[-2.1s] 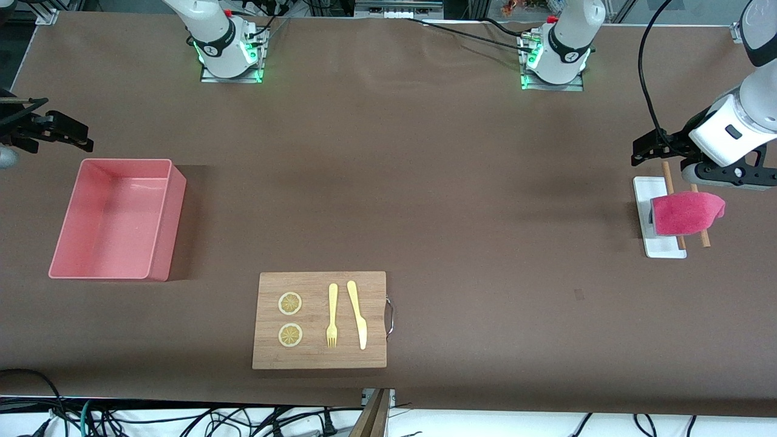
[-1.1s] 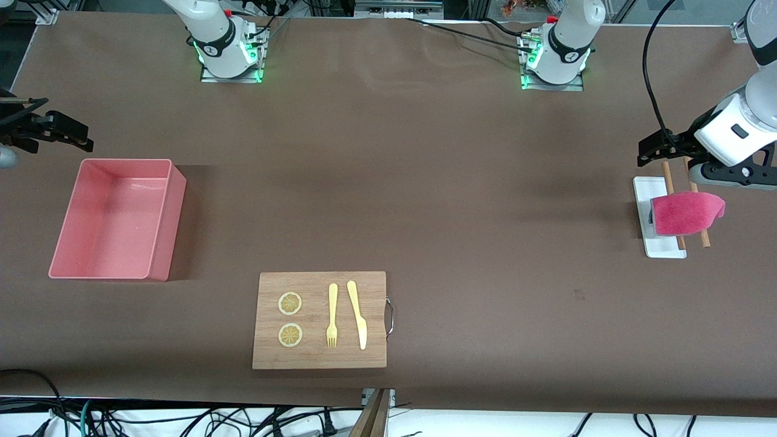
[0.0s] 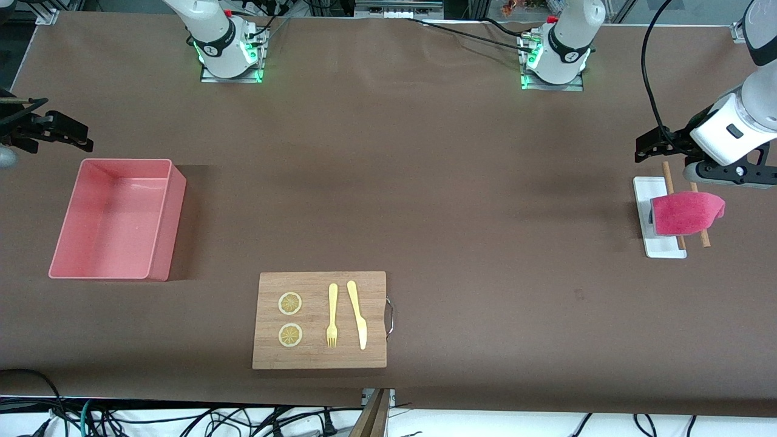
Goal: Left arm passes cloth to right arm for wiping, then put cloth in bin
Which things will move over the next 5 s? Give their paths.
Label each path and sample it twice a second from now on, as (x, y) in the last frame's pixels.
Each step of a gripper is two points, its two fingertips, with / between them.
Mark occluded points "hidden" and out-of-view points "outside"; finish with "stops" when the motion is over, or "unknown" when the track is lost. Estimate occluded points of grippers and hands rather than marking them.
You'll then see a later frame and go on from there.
robot's left gripper: (638, 157)/(684, 162) (633, 152)/(677, 158) (631, 193)/(666, 214) (644, 212)/(666, 243) (654, 220)/(667, 252) (648, 216)/(654, 248) (659, 212)/(664, 245) (657, 212)/(661, 244) (656, 220)/(657, 238) (659, 232)/(659, 232) (666, 228)/(666, 229)

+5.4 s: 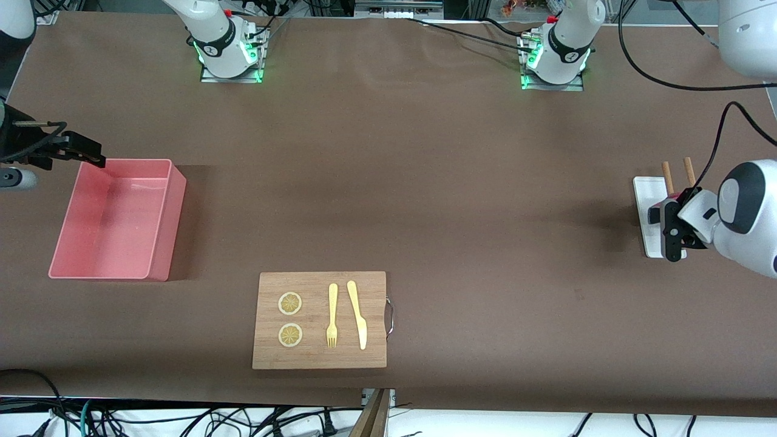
pink cloth: (684, 210) (631, 205) (579, 200) (527, 204) (459, 222) (413, 236) (398, 230) (409, 233) (403, 230) (390, 217) (376, 204)
robot's left gripper: (673, 208)/(673, 208) (662, 177)/(662, 178) (618, 170)/(618, 170) (549, 175)/(549, 176) (477, 196)/(477, 197) (409, 207)/(410, 207) (402, 209)/(402, 209) (402, 209)/(402, 209) (402, 209)/(403, 209) (412, 209)/(430, 212) (493, 209)/(533, 214)
robot's right gripper: (53, 165)/(102, 163) (106, 179)/(146, 185) (212, 199)/(239, 220) (294, 211)/(311, 240) (346, 216)/(360, 245) (374, 214)/(386, 243) (386, 219)/(395, 237) (380, 236)/(382, 241) (382, 233)/(382, 233) (381, 223)/(381, 224) (367, 192)/(368, 193)

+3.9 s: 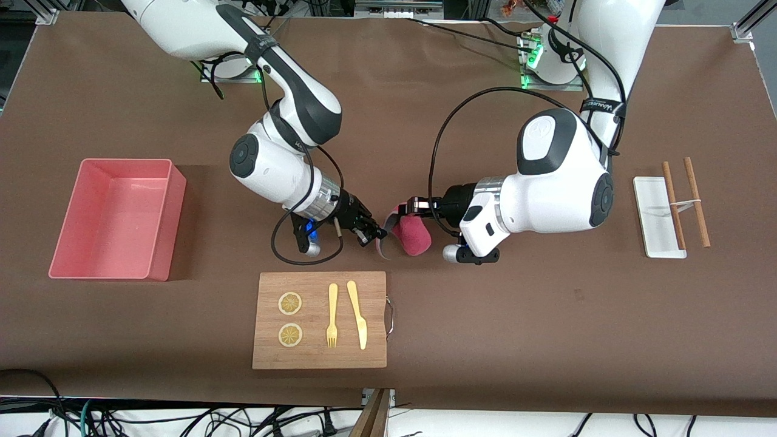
pink cloth: (407, 233) (393, 220) (380, 208) (366, 198) (316, 209) (273, 217) (268, 216) (317, 220) (357, 216) (345, 209) (292, 214)
robot's left gripper: (402, 209)/(402, 209) (405, 212)/(416, 213) (464, 205)/(502, 212) (564, 213)/(608, 218) (626, 189)/(674, 197) (641, 146)/(688, 151) stops
robot's right gripper: (383, 235)/(383, 235) (381, 228)/(381, 228) (374, 201)/(374, 202) (341, 187)/(342, 187) (273, 210)/(273, 211) (213, 220)/(214, 220) (254, 217)/(255, 218) (324, 214)/(325, 214) (372, 208)/(372, 208) (337, 208)/(337, 208) (264, 216)/(264, 216)

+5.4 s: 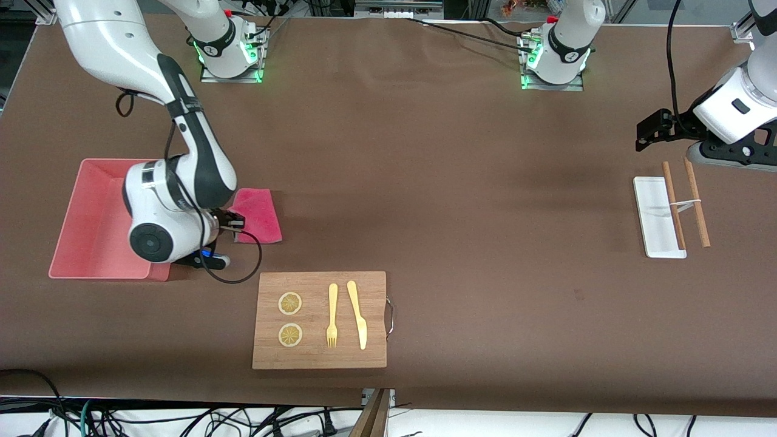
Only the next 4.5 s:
pink cloth: (254, 215) (200, 201) (123, 177) (114, 186) (131, 202) (136, 211) (136, 221) stops
robot's right gripper: (228, 213)/(229, 213) (167, 180)/(167, 180) (71, 148)/(71, 148) (62, 170)/(62, 170) (103, 199)/(104, 199) (97, 210)/(117, 206) (43, 176)/(86, 175) (47, 151)/(95, 151) (39, 143)/(89, 142) (26, 118)/(78, 120)

